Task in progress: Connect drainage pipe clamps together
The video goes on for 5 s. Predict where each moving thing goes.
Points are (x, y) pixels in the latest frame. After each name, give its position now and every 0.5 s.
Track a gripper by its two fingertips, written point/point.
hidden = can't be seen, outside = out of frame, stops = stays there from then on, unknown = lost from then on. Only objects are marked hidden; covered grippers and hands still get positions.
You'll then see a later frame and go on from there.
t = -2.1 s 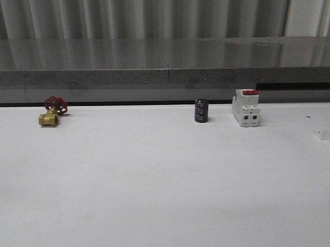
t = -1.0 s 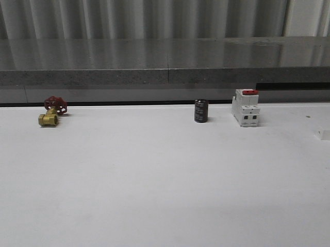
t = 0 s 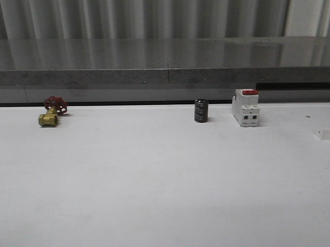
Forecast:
white half-ring pipe clamp: hidden hidden hidden hidden hidden hidden (6, 102) (52, 126) (97, 152) (99, 157) (100, 158)
robot's left gripper: outside outside outside outside outside outside outside (51, 123)/(60, 122) (77, 153)/(86, 153) (76, 157)/(89, 157) (63, 134)/(96, 134)

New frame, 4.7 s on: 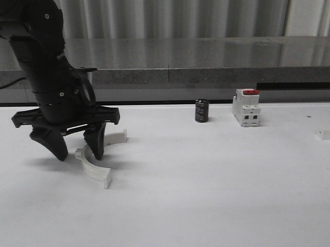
robot's left gripper: (68, 159)/(96, 158) (52, 96)/(86, 95) outside outside outside outside stops

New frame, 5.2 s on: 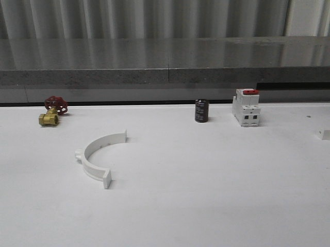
white half-ring pipe clamp: (324, 134) (323, 135) (275, 113) (208, 123) (152, 146) (144, 150) (140, 156) (138, 157) stops
robot's right gripper: outside outside outside (216, 119)/(229, 120) (165, 144)/(177, 145) (157, 148)/(169, 150) (154, 155)/(166, 157) (151, 156)/(163, 158) (149, 157)/(166, 159) (148, 138)/(171, 139) (201, 39)/(225, 37)

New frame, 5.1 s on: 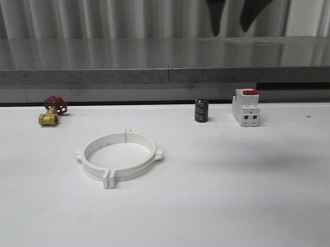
robot's right gripper: (225, 25)/(251, 21) outside outside outside outside outside outside outside outside stops

